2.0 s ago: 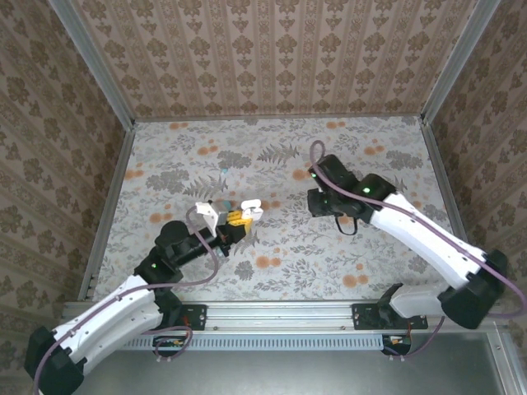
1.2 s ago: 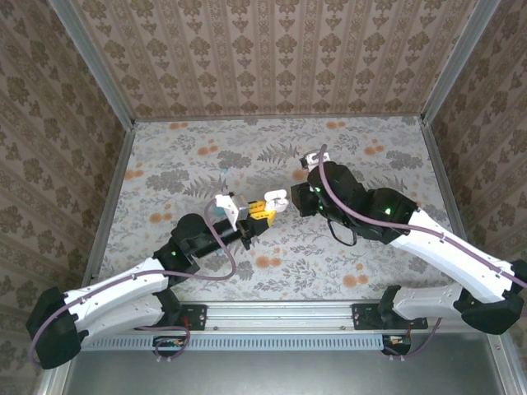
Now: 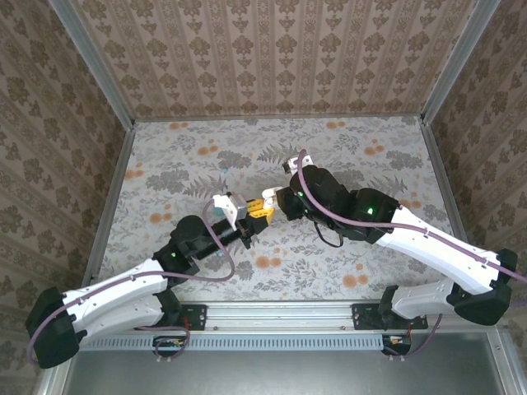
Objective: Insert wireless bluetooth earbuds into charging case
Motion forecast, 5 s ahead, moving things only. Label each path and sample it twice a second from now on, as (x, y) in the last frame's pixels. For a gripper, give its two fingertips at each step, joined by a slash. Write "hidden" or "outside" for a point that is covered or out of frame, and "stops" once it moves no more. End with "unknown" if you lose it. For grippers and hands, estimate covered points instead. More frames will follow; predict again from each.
white charging case: (274, 198) (274, 198) (273, 199) (271, 200) (269, 199) (267, 197) (266, 196) (264, 196) (263, 195) (269, 186) (276, 174)
white earbud: hidden hidden hidden hidden hidden hidden hidden hidden (268, 198) (275, 189) (281, 179)
robot's left gripper: (270, 204)/(272, 207) (270, 204)/(272, 207) (269, 205)/(272, 208) (268, 205)/(270, 208) (265, 205)/(268, 207) (265, 204)/(267, 207) (264, 202)/(267, 204) (265, 201)/(267, 204) (263, 202)/(265, 205) (260, 201)/(262, 203) (275, 180)/(276, 182)
robot's right gripper: (279, 188)/(285, 186) (277, 190)/(283, 188) (275, 192)/(281, 190) (272, 194)/(280, 192) (268, 194)/(278, 191) (268, 193)/(280, 190) (267, 191)/(280, 187) (266, 189)/(280, 186) (264, 180)/(278, 177) (270, 186)/(279, 183) (276, 168)/(280, 167)

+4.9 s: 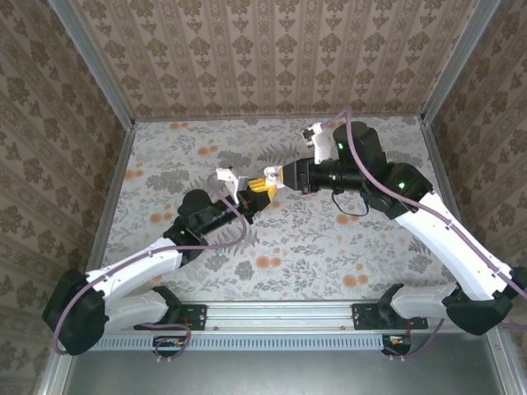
white charging case: (275, 177) (282, 170) (288, 171) (290, 174) (289, 175) (288, 175) (288, 175) (289, 176) (290, 177) (292, 179) (296, 186)
white earbud: (281, 179) (291, 171) hidden hidden (294, 179) hidden hidden hidden hidden hidden (301, 188)
robot's left gripper: (273, 183)/(275, 185) (279, 176)/(280, 178) (288, 177)/(289, 179) (288, 181)/(290, 184) (287, 181)/(288, 183) (285, 181)/(287, 183) (285, 181)/(287, 183) (286, 181)/(287, 184) (287, 182)/(289, 185) (288, 184)/(289, 186) (292, 193)/(292, 196)
robot's right gripper: (278, 169)/(282, 168) (278, 177)/(281, 175) (278, 175)/(281, 174) (278, 175)/(282, 174) (282, 168)/(285, 167) (279, 170)/(282, 168) (279, 174)/(282, 172) (281, 173)/(284, 172) (283, 174)/(286, 173) (290, 172)/(295, 170) (297, 162)/(306, 163)

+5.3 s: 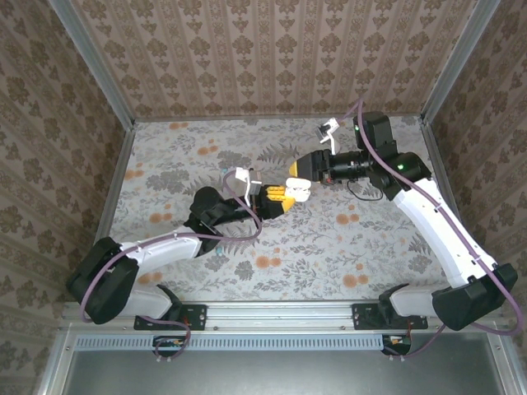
robot's left gripper: (294, 194)/(294, 197) (295, 194)/(295, 197) (293, 191)/(293, 194) (289, 191)/(290, 193) (281, 188)/(282, 189) (295, 192)/(297, 191) (296, 195)/(303, 195) (246, 183)/(262, 184) (210, 204)/(227, 208) (217, 200)/(231, 208) (217, 204)/(230, 210)
robot's right gripper: (289, 168)/(295, 169) (294, 171)/(302, 173) (292, 175)/(298, 176) (294, 185)/(299, 182) (310, 200)/(322, 199) (320, 225)/(333, 226) (323, 227)/(336, 228) (326, 225)/(338, 227) (304, 237)/(317, 237) (301, 234)/(315, 234) (302, 233)/(316, 232)

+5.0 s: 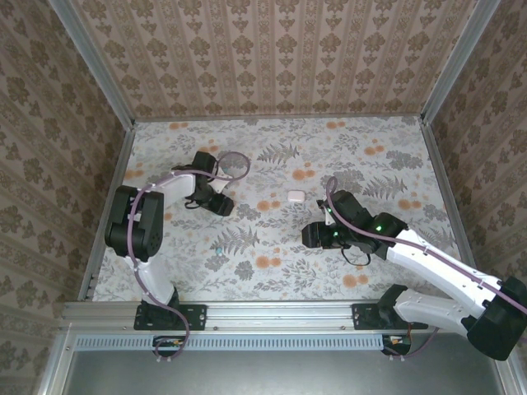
blue charging case: hidden (228, 213) (255, 223) (258, 222) hidden (258, 222) (261, 223) (266, 222) (267, 223) stops
robot's left gripper: (217, 204)/(230, 210) (226, 213)/(236, 214) (251, 225)/(263, 219) (220, 211)/(238, 200) (181, 221)/(197, 210) (187, 216)/(201, 207) (187, 216)/(201, 208) (196, 203)/(207, 200) (236, 208)/(240, 228) (264, 217)/(264, 238) (269, 216)/(268, 236)
robot's right gripper: (302, 233)/(316, 232) (307, 236)/(321, 235) (315, 237)/(329, 236) (286, 245)/(302, 240) (238, 229)/(254, 219) (250, 225)/(265, 215) (250, 227)/(261, 219) (260, 224)/(267, 217) (271, 216)/(275, 207) (273, 231)/(276, 221) (272, 235)/(274, 224)

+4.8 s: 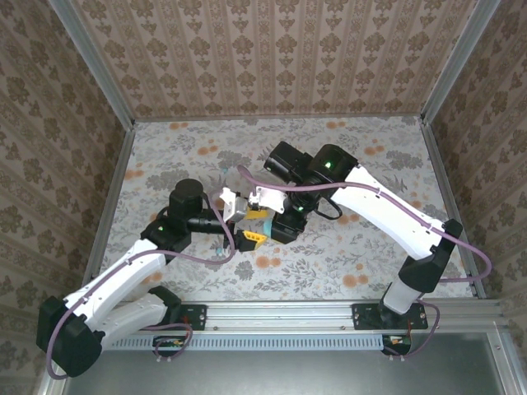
blue charging case: (269, 225) (268, 225) (268, 225) (270, 228) (271, 228) (271, 228) (272, 227) (266, 222) (259, 220) (259, 217) (257, 216)
robot's left gripper: (268, 215)/(268, 237) (270, 219)/(269, 237) (271, 219)/(270, 236) (273, 218)/(271, 237) (273, 219)/(271, 238) (273, 221)/(271, 238) (274, 225)/(272, 235) (264, 221)/(264, 229) (256, 217)/(257, 225) stops
robot's right gripper: (272, 234)/(275, 224) (271, 234)/(273, 224) (271, 234)/(273, 223) (272, 235)/(274, 224) (272, 235)/(274, 224) (273, 235)/(274, 224) (273, 236)/(275, 220) (274, 222)/(283, 195) (259, 219)/(269, 195) (258, 223)/(267, 199) (259, 217)/(269, 195)

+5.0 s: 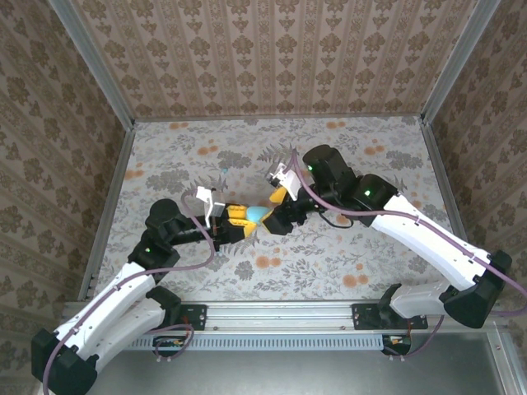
blue charging case: (257, 216) (256, 214) (255, 209) (239, 207) (225, 208) (217, 210) (215, 212) (214, 213) stops
robot's left gripper: (254, 215)/(255, 222) (253, 214)/(255, 221) (251, 213)/(253, 220) (236, 211)/(239, 217) (219, 215)/(224, 221) (213, 217)/(218, 223) (210, 218)/(215, 224) (208, 219)/(213, 225) stops
robot's right gripper: (259, 217)/(269, 195) (260, 203)/(272, 183) (261, 194)/(276, 178) (269, 176)/(288, 164) (251, 172)/(269, 171) (219, 167)/(234, 167) (217, 165)/(230, 167) (216, 157)/(229, 160) (210, 159)/(221, 161) (210, 173)/(218, 173) (219, 184)/(225, 183)

